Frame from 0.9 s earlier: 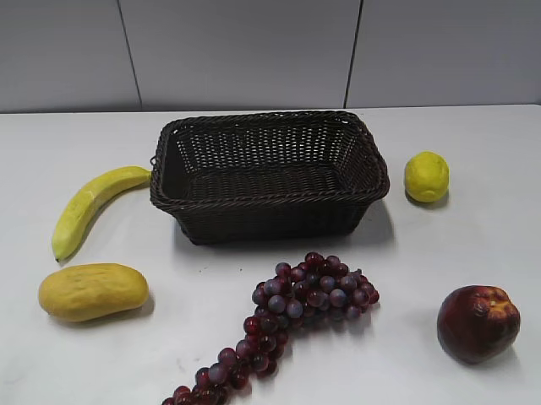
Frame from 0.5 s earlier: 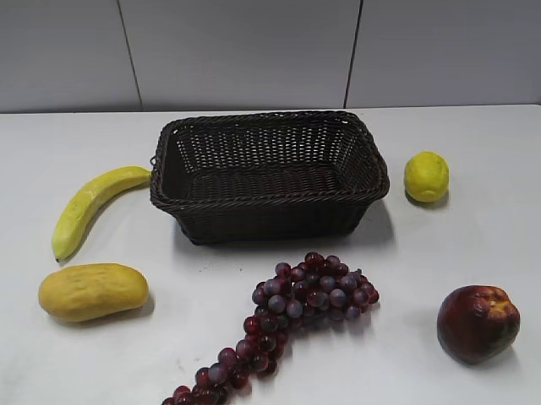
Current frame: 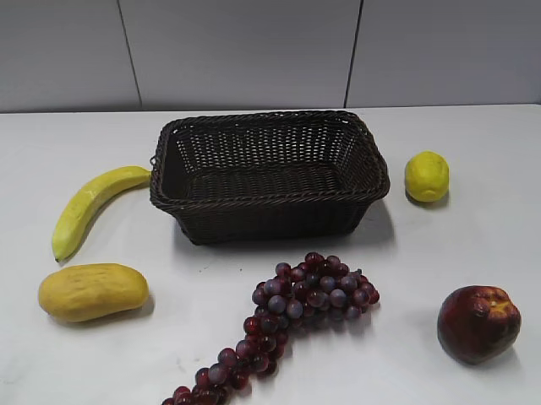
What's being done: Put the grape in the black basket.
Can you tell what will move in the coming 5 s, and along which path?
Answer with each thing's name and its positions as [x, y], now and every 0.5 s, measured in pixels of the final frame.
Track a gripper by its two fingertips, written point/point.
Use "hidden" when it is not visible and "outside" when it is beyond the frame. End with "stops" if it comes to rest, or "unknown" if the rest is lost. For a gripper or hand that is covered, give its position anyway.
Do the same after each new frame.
bunch of purple grapes: [281, 325] [281, 325] [281, 325] [281, 325] [281, 325] [282, 325] [273, 281] [262, 174] [262, 108] [272, 149] [265, 166]
robot's left gripper: outside outside outside [101, 184]/[128, 228] [233, 279]/[259, 325] [253, 332]/[279, 378] [257, 321]/[268, 342] [232, 153]/[238, 177] [250, 39]/[255, 63] [290, 115]/[294, 133] [263, 146]/[272, 184]

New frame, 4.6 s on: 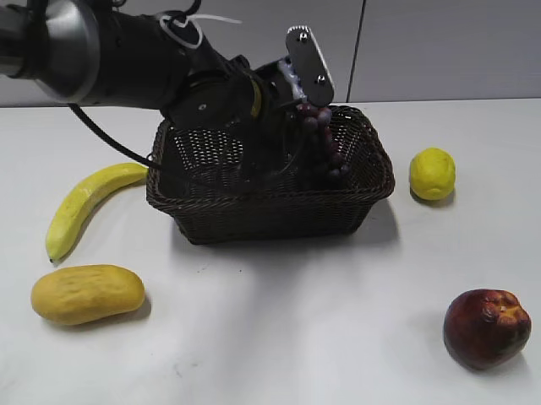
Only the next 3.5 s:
bunch of purple grapes: [275, 160] [261, 168] [247, 175] stops
robot's left gripper: [290, 129]/[293, 147] [248, 149]/[262, 191] [198, 78]/[224, 118] [26, 64]/[70, 85] outside outside outside outside

